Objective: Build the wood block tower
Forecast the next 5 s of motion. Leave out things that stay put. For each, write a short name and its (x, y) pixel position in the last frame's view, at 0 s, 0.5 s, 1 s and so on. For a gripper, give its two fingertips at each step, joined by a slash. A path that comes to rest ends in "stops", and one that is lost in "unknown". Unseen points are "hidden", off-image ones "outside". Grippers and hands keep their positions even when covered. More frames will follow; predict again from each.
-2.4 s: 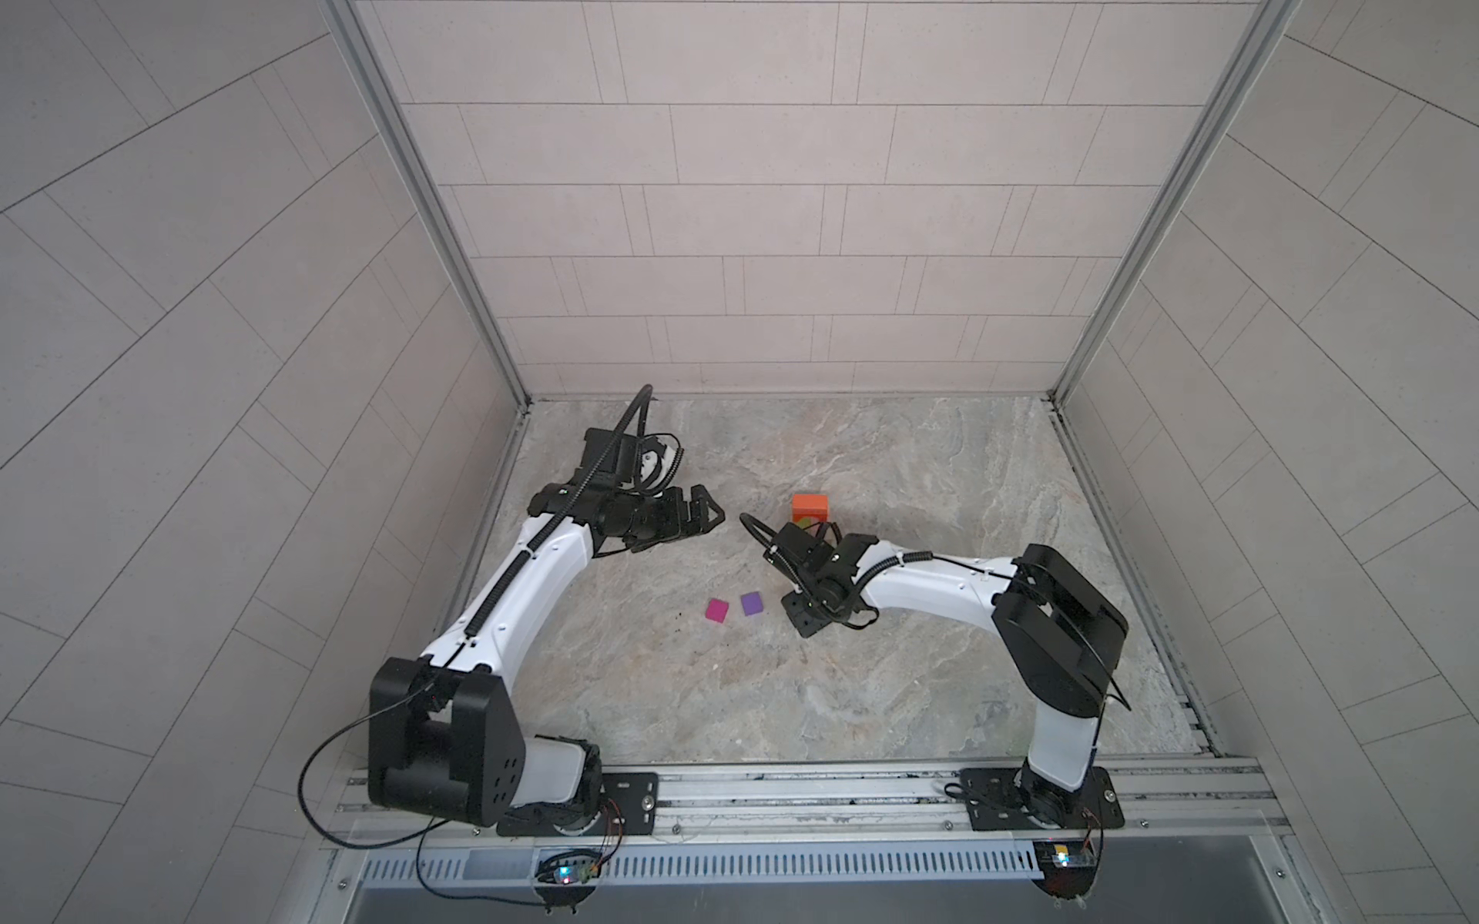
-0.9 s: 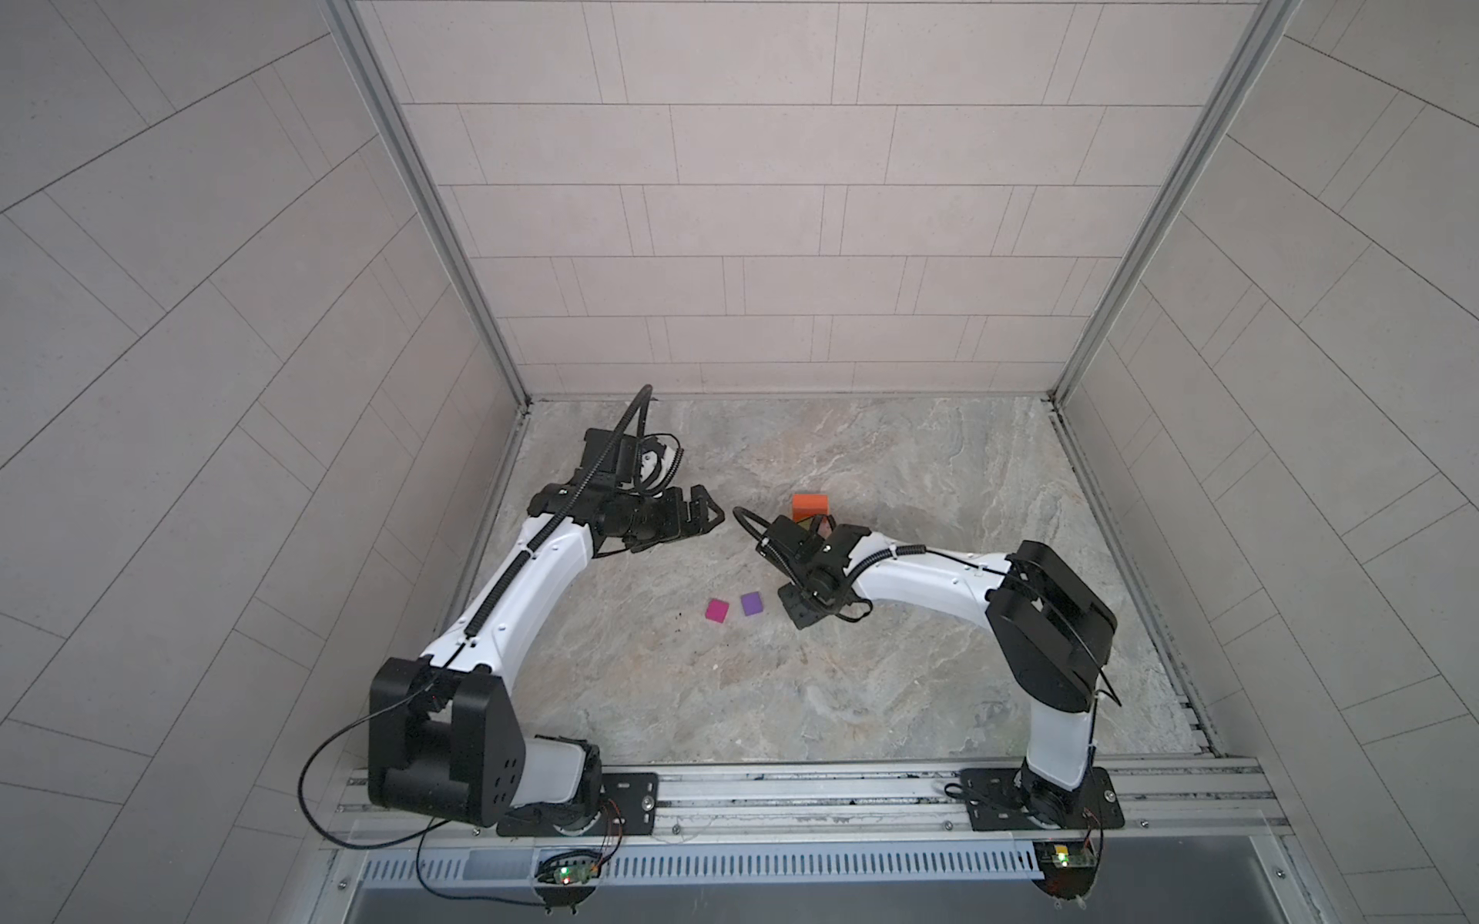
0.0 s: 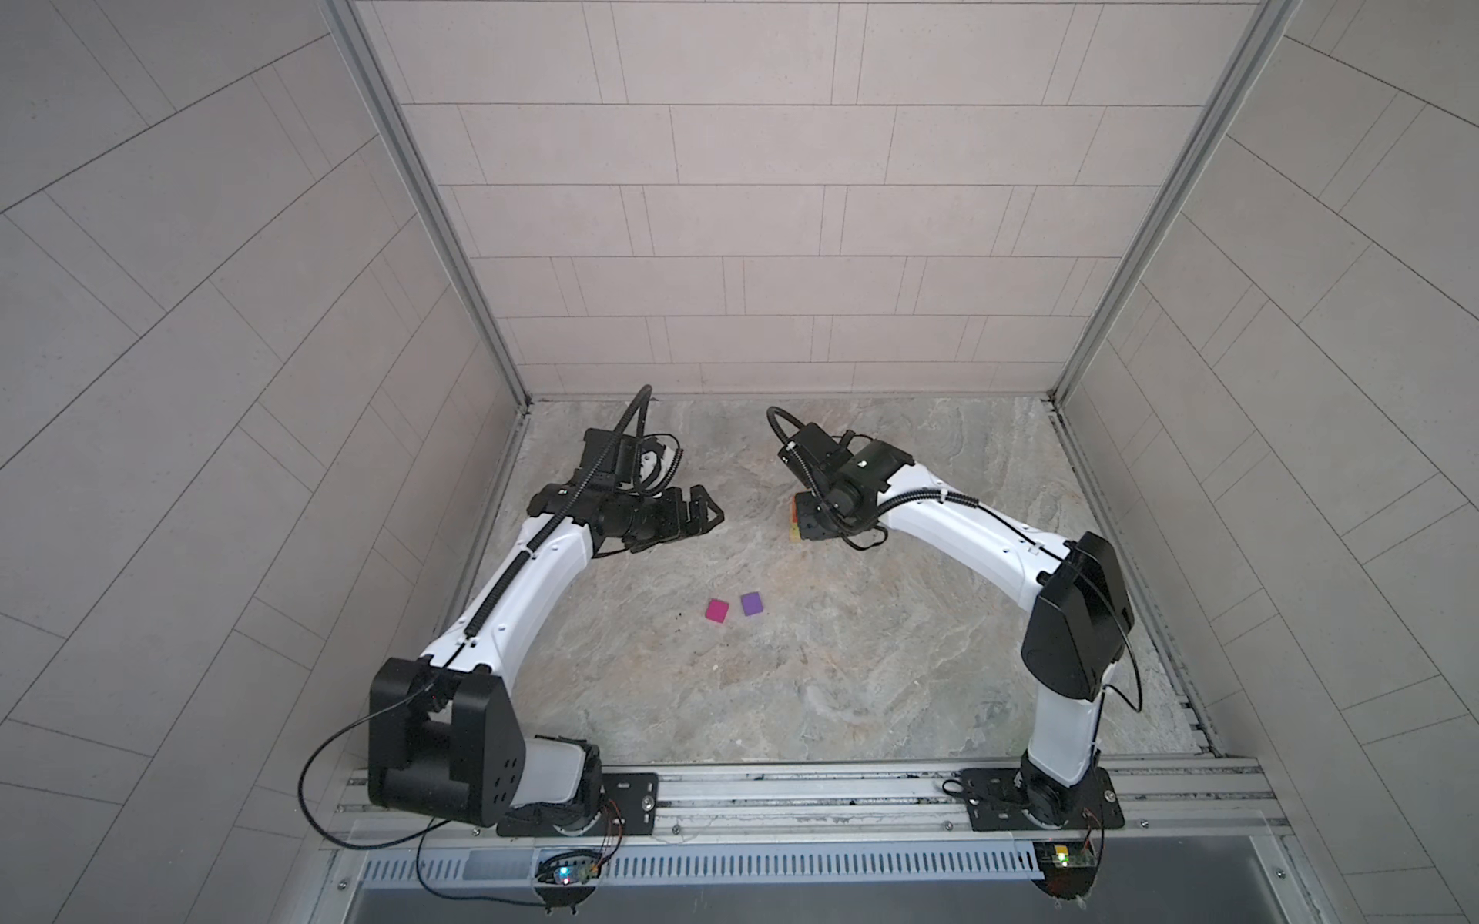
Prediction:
right gripper: (809, 529)/(806, 511) (808, 518)/(806, 500) (807, 507)/(806, 489) stops

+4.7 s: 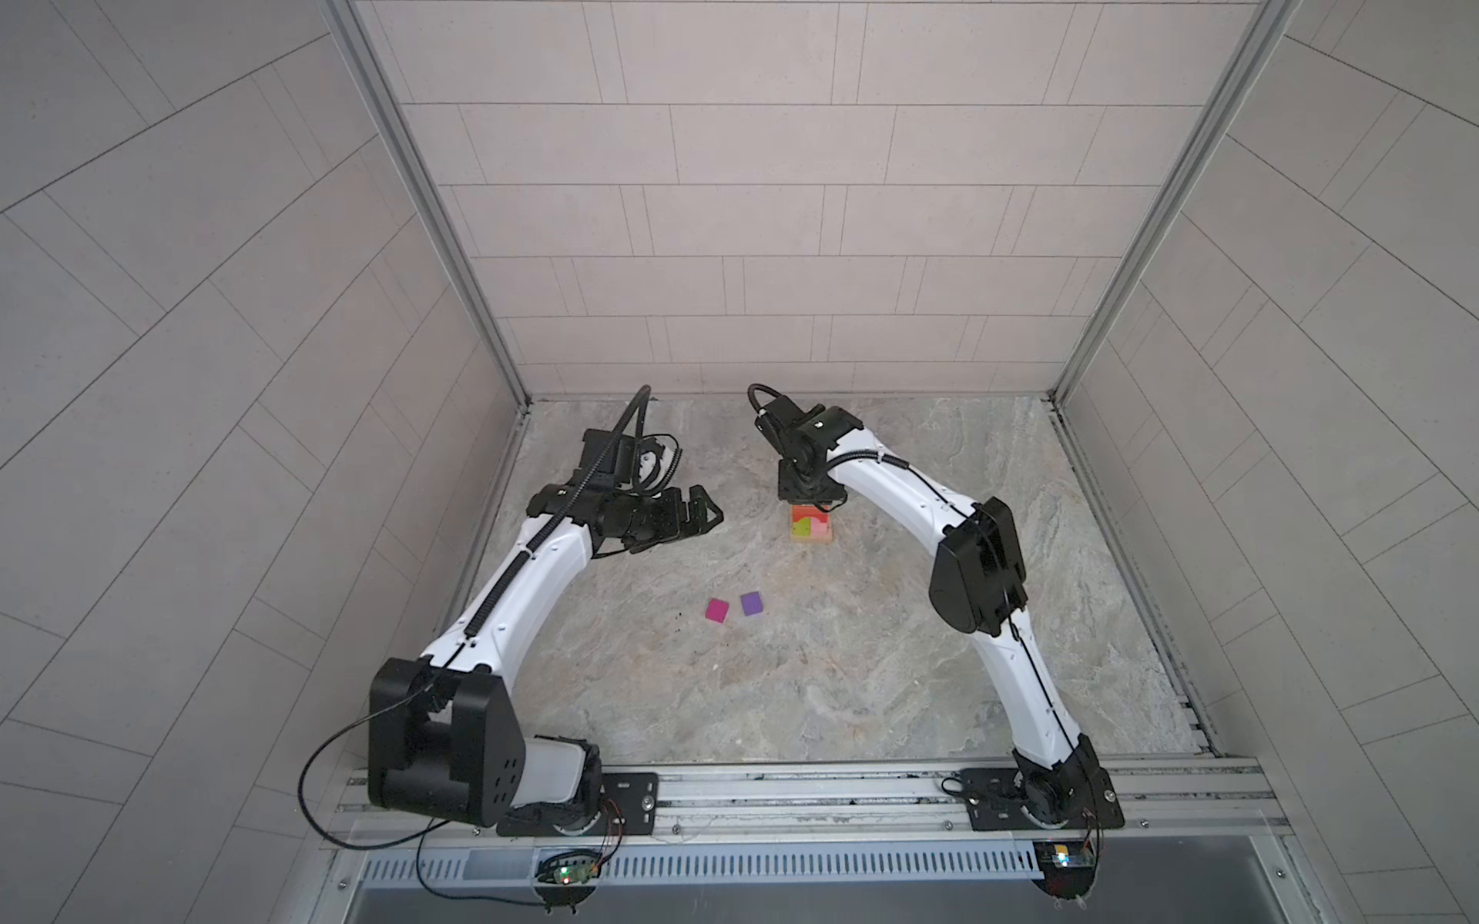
right gripper: (809, 504)/(809, 485) (809, 504)/(809, 487) (809, 504)/(809, 487) (809, 513)/(808, 495) (808, 538)/(804, 514) (807, 563)/(801, 533) (793, 594)/(785, 561) (764, 613)/(755, 582) stops

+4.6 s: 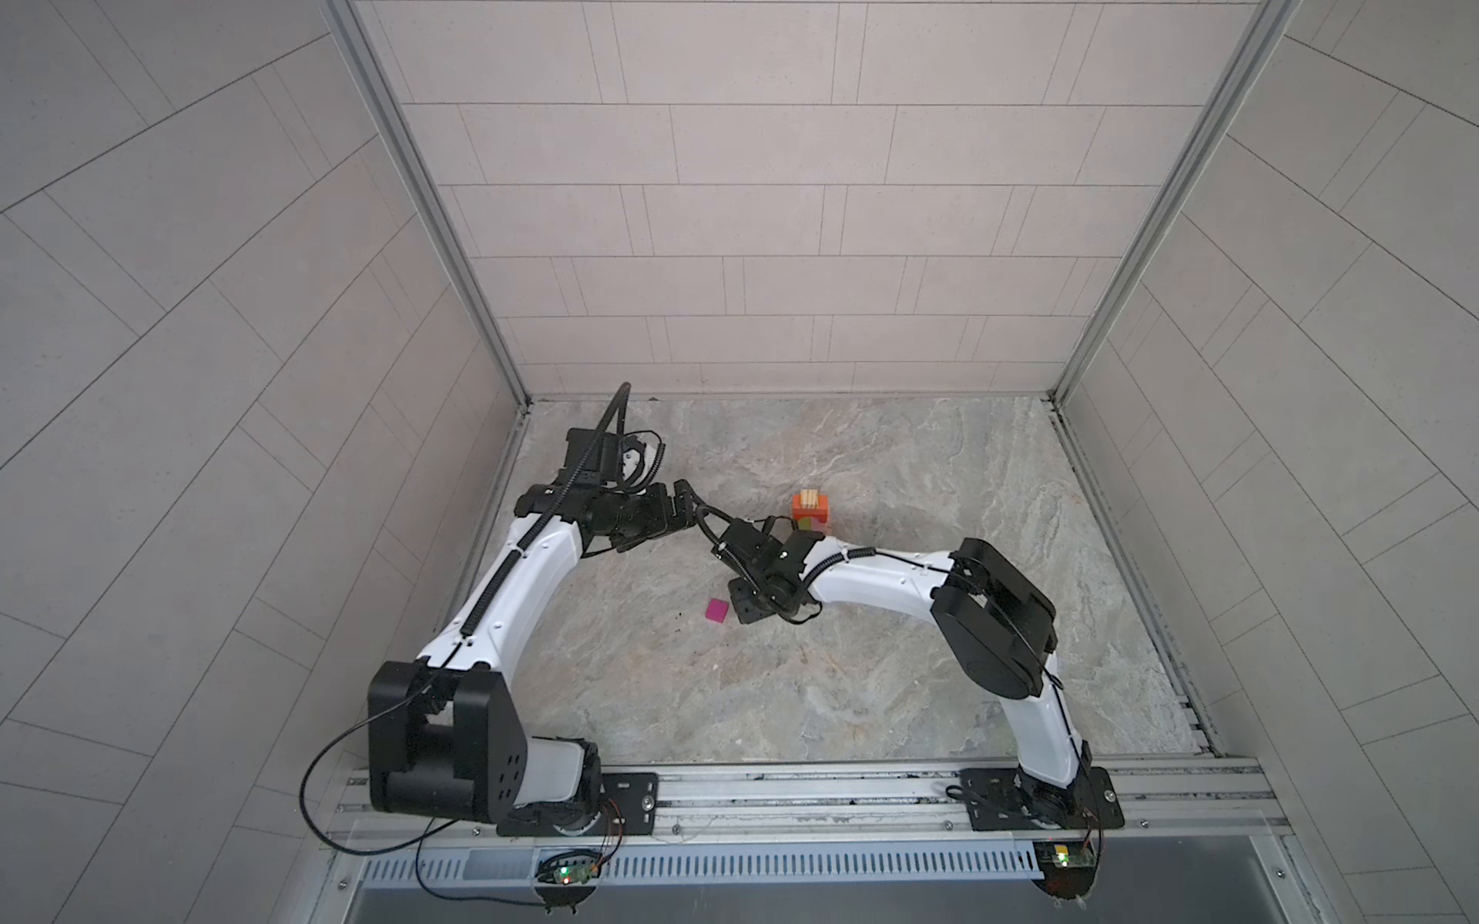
right gripper: (753, 612)/(749, 594) (758, 607)/(753, 589) (762, 602)/(757, 584) (767, 591)/(763, 573) (780, 555)/(777, 537) (793, 523)/(791, 505) (804, 497)/(804, 479) stops

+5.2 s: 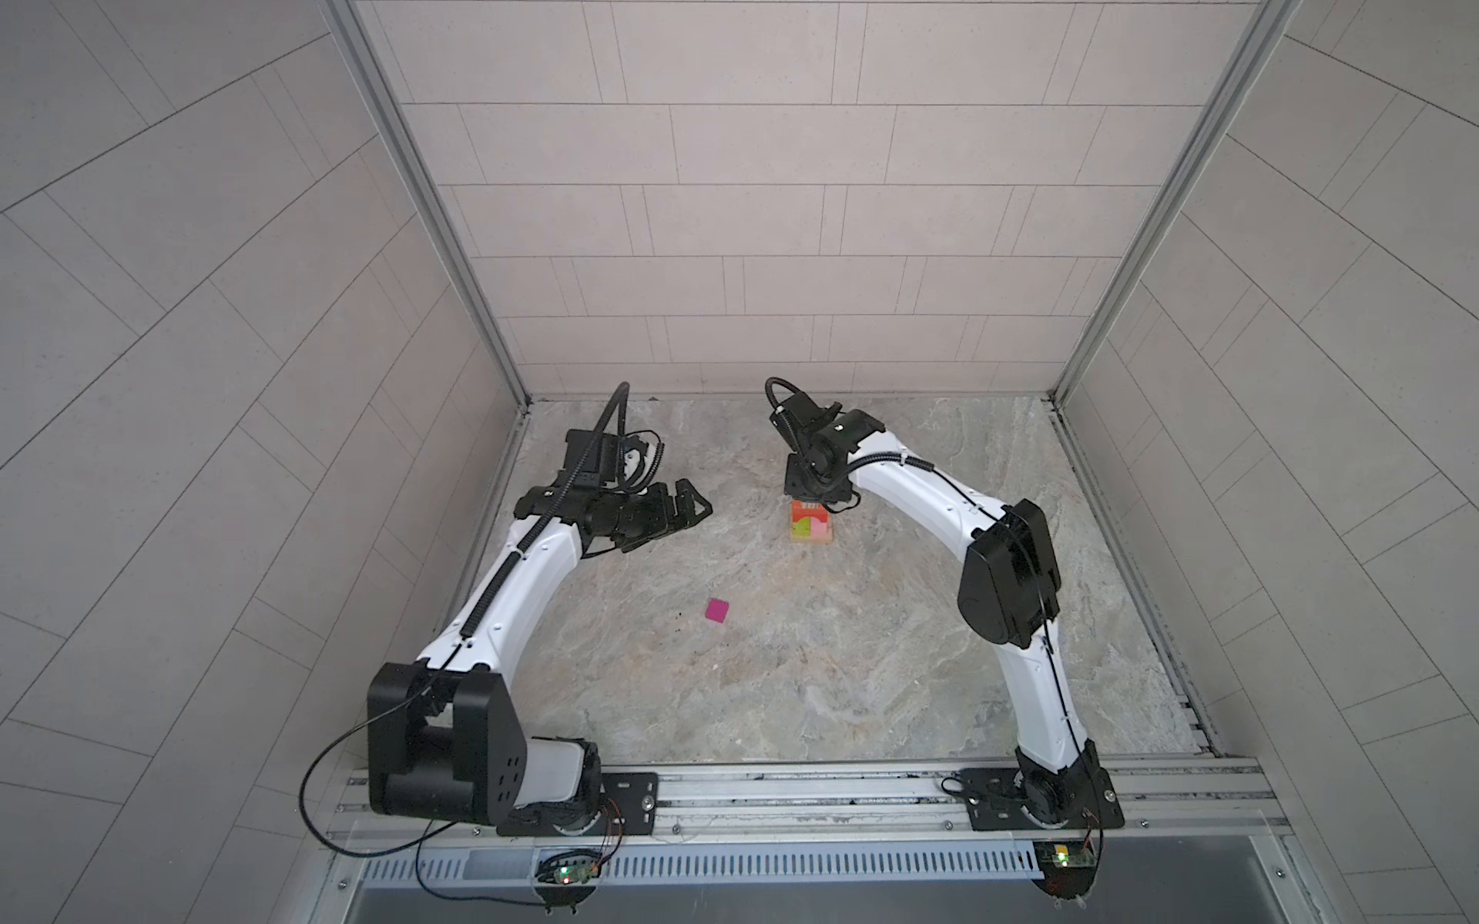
left gripper: (712, 513)/(712, 506) (712, 513)/(712, 506) (712, 513)/(712, 506) (712, 513)/(712, 506) (712, 513)/(712, 506) (712, 513)/(712, 506) (712, 513)/(712, 506) (712, 513)/(712, 506) (725, 541)/(725, 532) (732, 590)/(732, 572) (724, 607)/(727, 586)
right gripper: (809, 499)/(809, 480) (809, 501)/(811, 483) (809, 501)/(811, 483) (809, 501)/(811, 483) (809, 501)/(811, 483) (809, 501)/(811, 482) (810, 499)/(812, 477) (816, 494)/(816, 467) (824, 523)/(822, 497) (836, 548)/(834, 533) (835, 558)/(834, 548)

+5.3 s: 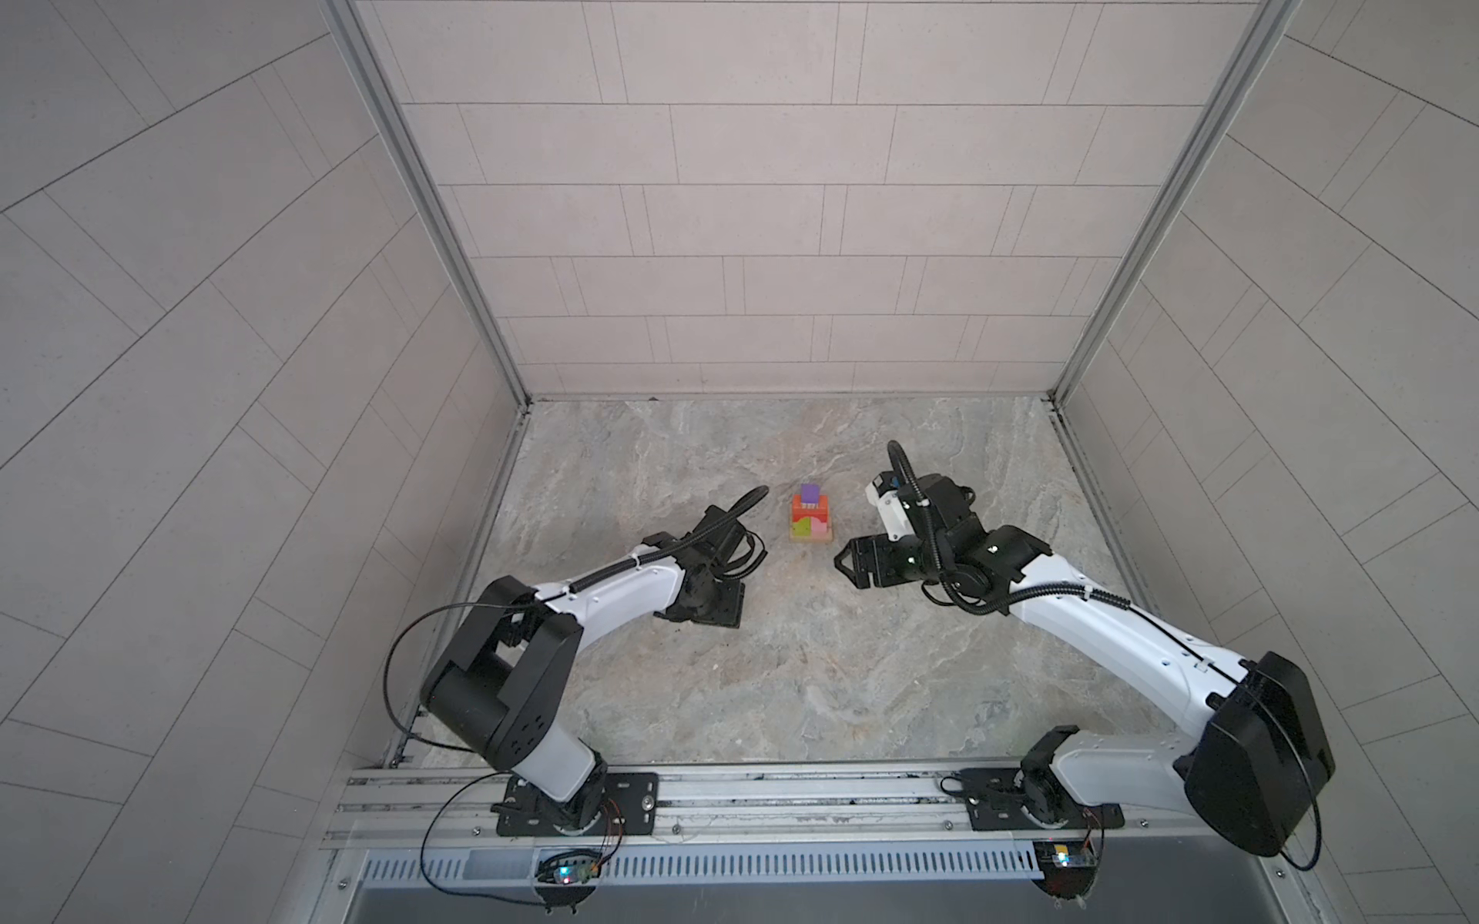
left gripper: (719, 617)/(723, 594) (716, 619)/(721, 601) (730, 608)/(735, 589) (755, 604)/(761, 585) (779, 600)/(785, 581) (774, 581)/(781, 561) (739, 537)/(741, 519) (734, 524)/(734, 512) (732, 517)/(732, 511) stops
right gripper: (834, 564)/(834, 557) (837, 564)/(837, 557) (846, 561)/(846, 554) (859, 567)/(859, 560) (871, 573)/(871, 566) (867, 579)/(867, 568) (841, 594)/(843, 566) (804, 597)/(807, 567) (777, 599)/(779, 569) (779, 603)/(783, 578) (779, 603)/(783, 582)

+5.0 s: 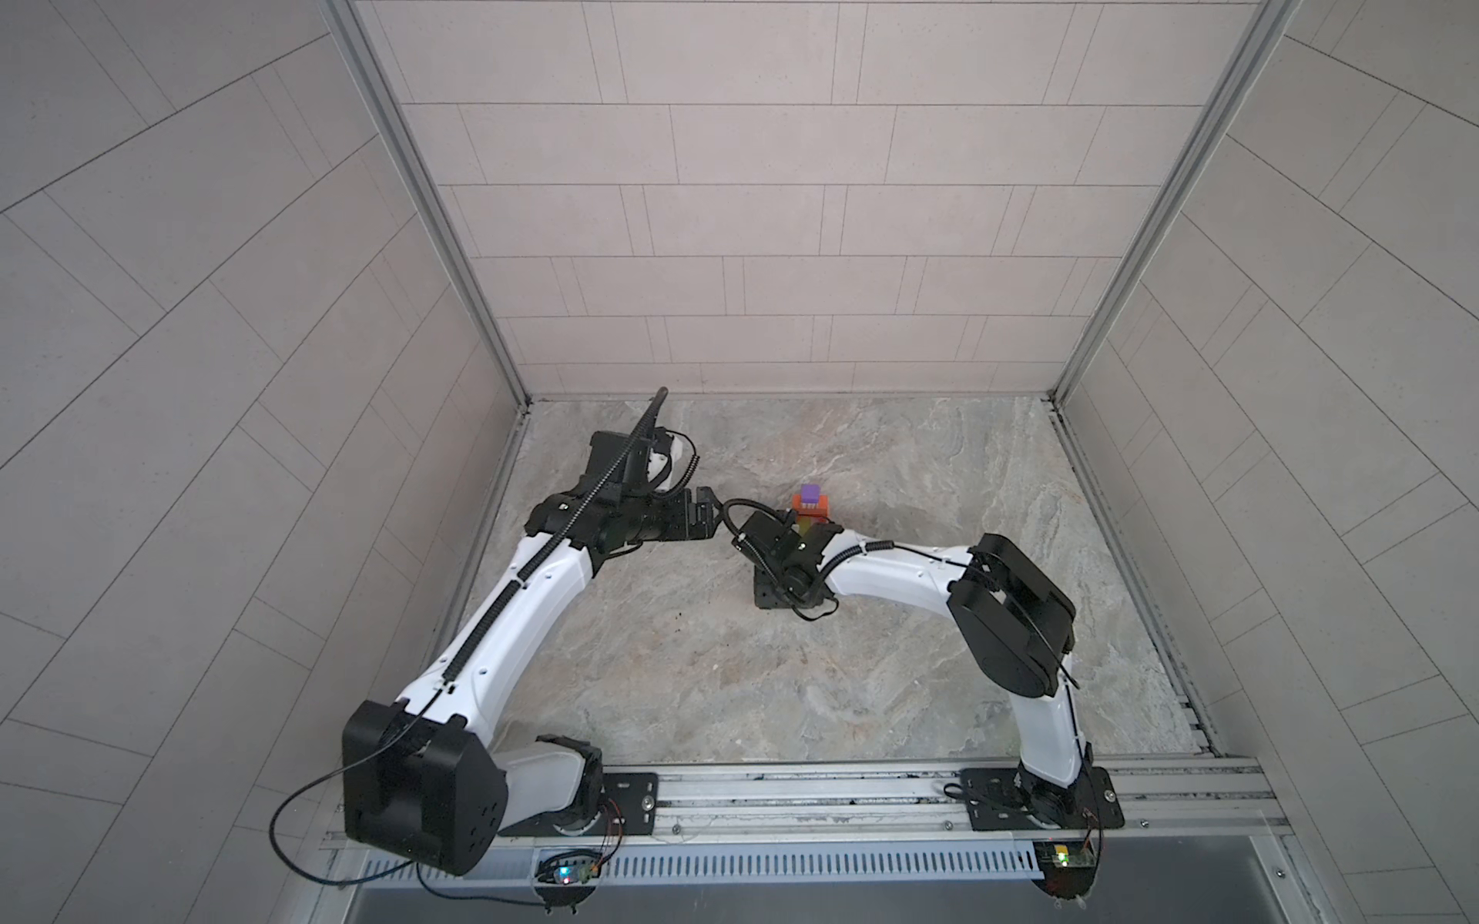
right gripper: (779, 603)/(783, 582) (779, 601)/(783, 582) (779, 601)/(783, 582) (779, 601)/(783, 582) (779, 598)/(783, 579) (783, 577)/(788, 559) (804, 533)/(806, 515) (813, 502)/(815, 484) (810, 497)/(812, 478) stops

